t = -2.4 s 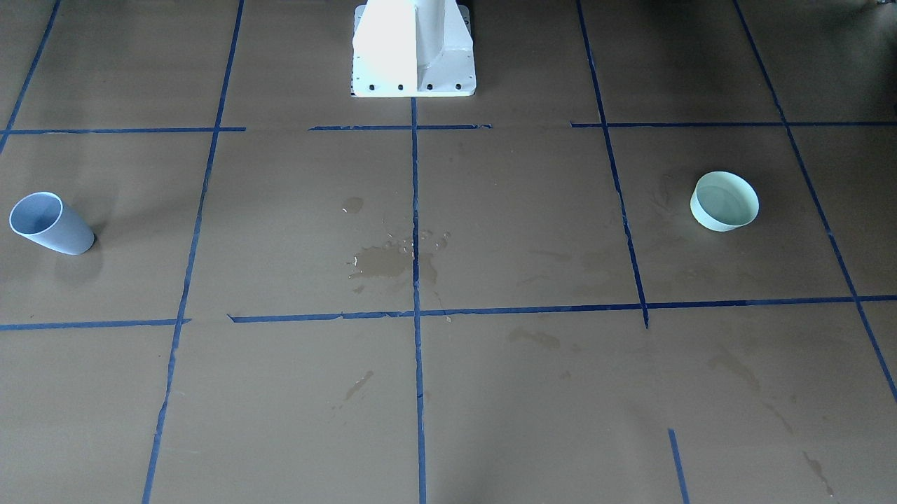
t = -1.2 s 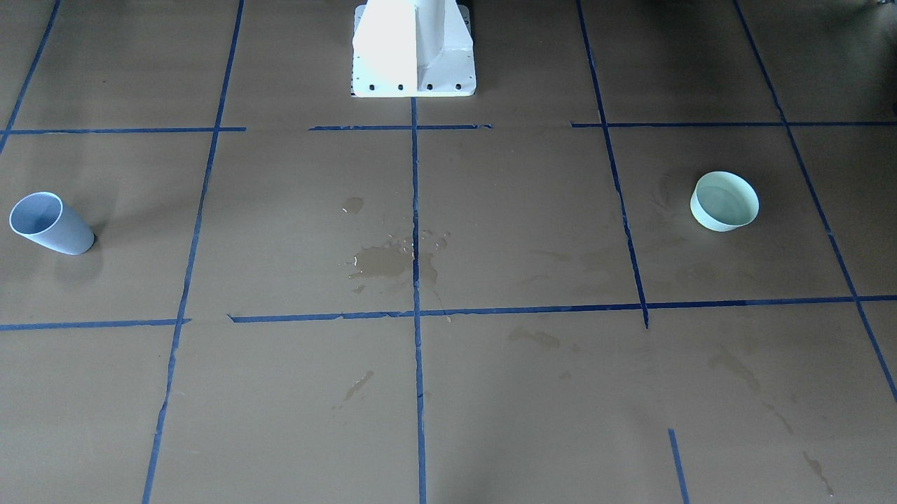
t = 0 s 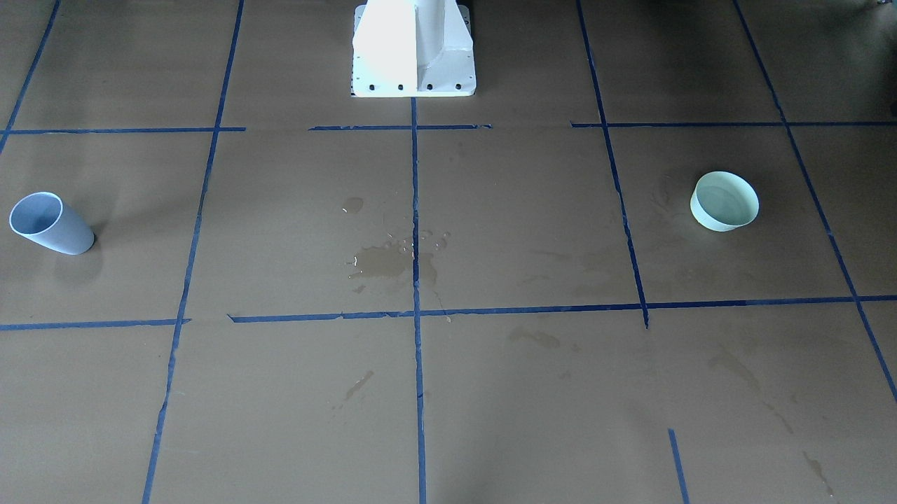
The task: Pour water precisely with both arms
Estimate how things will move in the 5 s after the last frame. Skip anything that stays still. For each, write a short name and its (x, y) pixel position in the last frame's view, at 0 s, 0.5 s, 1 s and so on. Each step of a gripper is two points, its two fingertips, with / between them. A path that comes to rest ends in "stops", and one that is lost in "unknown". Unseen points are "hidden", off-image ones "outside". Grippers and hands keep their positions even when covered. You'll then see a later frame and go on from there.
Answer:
pale green bowl: (725, 202) (725, 202) (725, 202) (725, 202) (725, 202) (725, 202) (723, 202) (722, 202) (680, 216) (561, 204) (470, 195)
robot's left gripper: outside/(896, 112) outside/(890, 115) outside/(873, 120) (884, 160)/(834, 156) (818, 180)/(774, 180) (785, 193)/(743, 191) (773, 200)/(734, 198) (749, 203)/(748, 203) (715, 216)/(714, 216) (594, 211)/(593, 211) (486, 195)/(485, 195)

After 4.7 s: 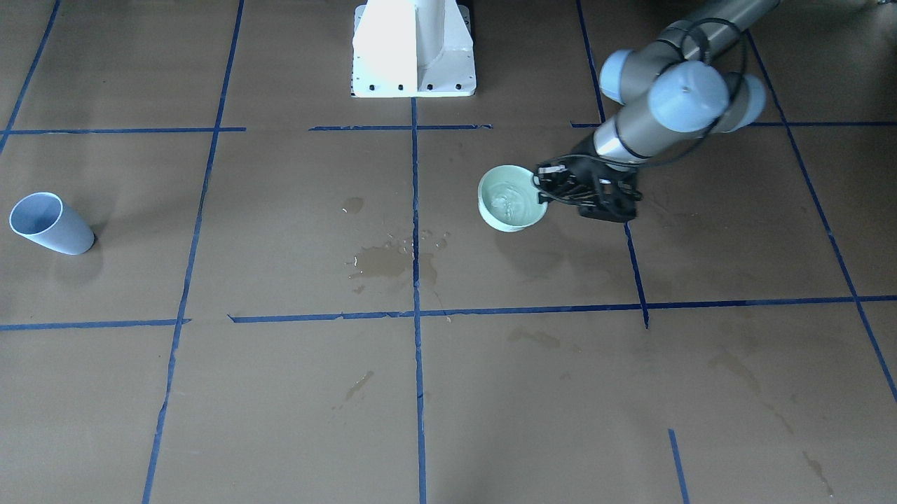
pale green bowl: (512, 199) (442, 193) (418, 204) (410, 208) stops
robot's left gripper: (542, 201)/(541, 200) (463, 195)/(462, 195) (441, 206)/(440, 206) (441, 207)/(440, 207) (445, 208)/(442, 208) (475, 200)/(439, 196) (504, 186)/(460, 181) (520, 185)/(475, 180) stops
robot's right gripper: outside outside outside outside outside outside (36, 139)/outside (86, 159)/(33, 172) (98, 172)/(43, 179) (80, 185)/(25, 188) (75, 191)/(20, 194)

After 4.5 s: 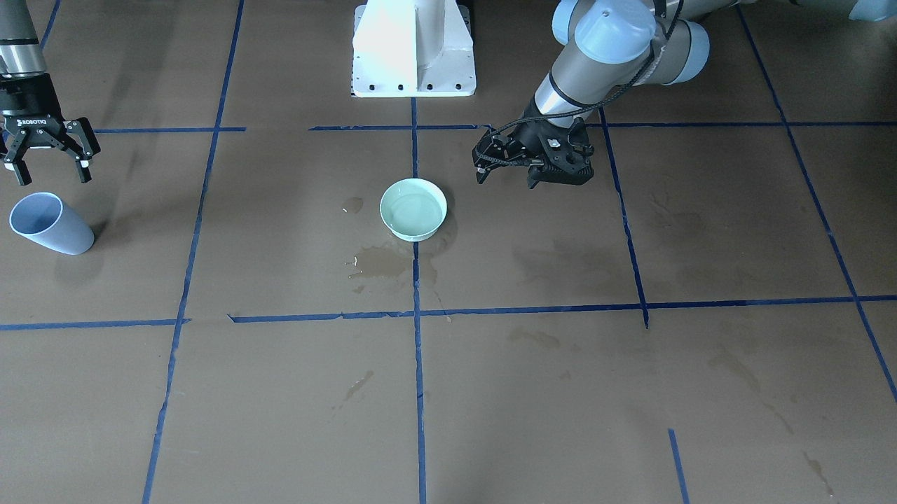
robot's right gripper: (78, 186)/(23, 188) (75, 191)/(20, 194) (76, 195)/(20, 197) (82, 199)/(28, 202) (87, 205)/(33, 209) (92, 210)/(39, 213) (93, 210)/(39, 213) (84, 213)/(30, 215) (85, 215)/(30, 217) (87, 220)/(31, 223) (84, 223)/(27, 224)

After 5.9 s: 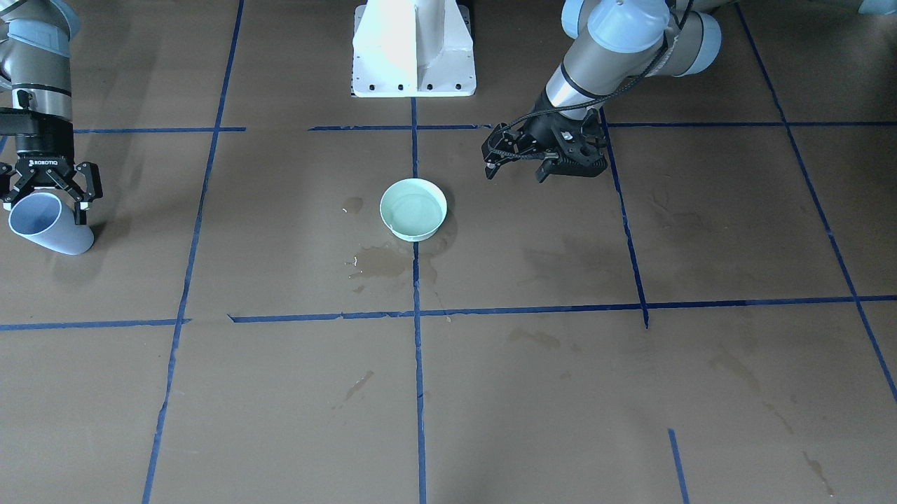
light blue cup: (52, 224) (56, 227) (88, 223) (134, 216) (181, 208) (236, 199) (297, 189) (341, 183) (344, 185) (346, 187) (351, 188)
robot's left gripper: (535, 180)/(488, 177) (535, 180)/(489, 177) (535, 180)/(488, 177) (537, 180)/(491, 177) (549, 182)/(503, 180) (574, 179)/(529, 179) (597, 174)/(552, 173) (611, 171)/(566, 169) stops
robot's right gripper: (80, 225)/(23, 226) (84, 232)/(36, 234) (97, 239)/(46, 241) (130, 228)/(77, 233) (207, 211)/(155, 218) (299, 199)/(250, 205) (340, 188)/(295, 192) (363, 186)/(322, 187) (359, 190)/(324, 189) (366, 190)/(335, 188) (370, 190)/(345, 187)

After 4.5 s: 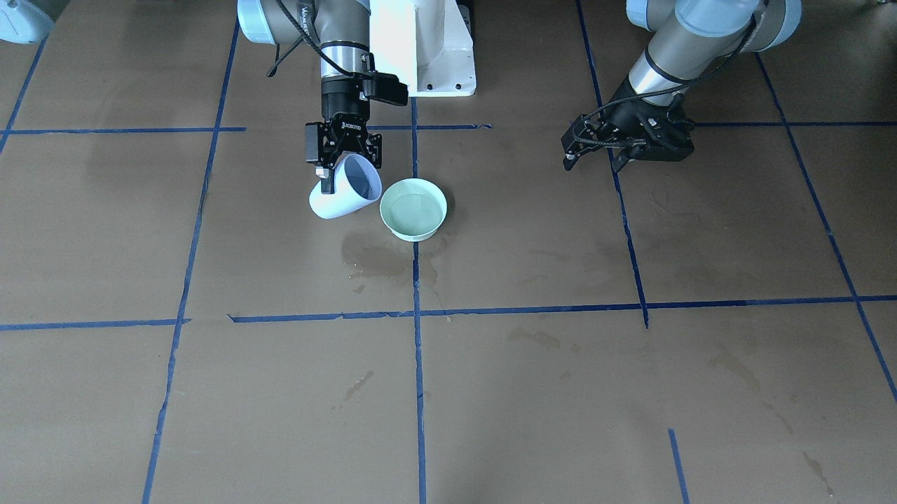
light blue cup: (346, 188) (351, 188) (354, 188) (350, 188) (349, 187) (349, 186) (348, 185) (348, 184) (355, 182) (376, 177) (326, 173)
robot's left gripper: (612, 169)/(566, 168) (612, 169)/(567, 168) (612, 169)/(567, 168) (612, 169)/(567, 168) (612, 169)/(568, 168) (612, 169)/(568, 168) (612, 169)/(568, 168) (612, 169)/(567, 168) (611, 168)/(566, 166) (595, 169)/(550, 169) (564, 179)/(519, 177)
robot's right gripper: (366, 190)/(336, 188) (370, 190)/(345, 187) (365, 191)/(344, 187) (363, 191)/(345, 185) (362, 190)/(346, 184) (358, 189)/(345, 181) (357, 188)/(346, 180) (358, 188)/(347, 179) (374, 184)/(352, 176) (397, 179)/(359, 179) (346, 175)/(299, 179)

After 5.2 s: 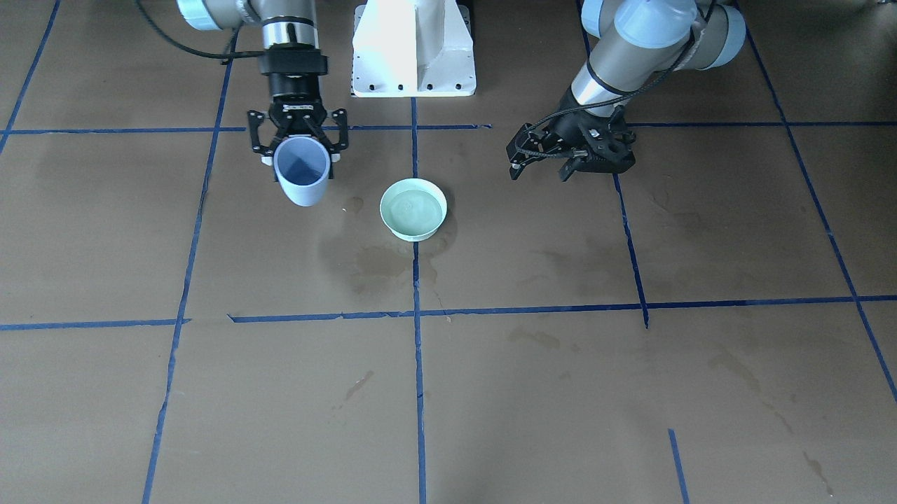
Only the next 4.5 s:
light blue cup: (303, 171) (203, 168) (136, 187) (70, 207) (48, 220) (51, 229) stops
robot's left gripper: (555, 179)/(510, 178) (534, 185)/(489, 184) (524, 187)/(478, 186) (518, 187)/(472, 185) (518, 185)/(471, 183) stops
robot's right gripper: (312, 174)/(263, 177) (232, 174)/(182, 178) (141, 203)/(94, 209) (84, 216)/(37, 221) (81, 225)/(34, 229) (80, 233)/(33, 237) (78, 240)/(31, 243) (77, 241)/(30, 244) (82, 235)/(26, 239) (79, 225)/(24, 231)

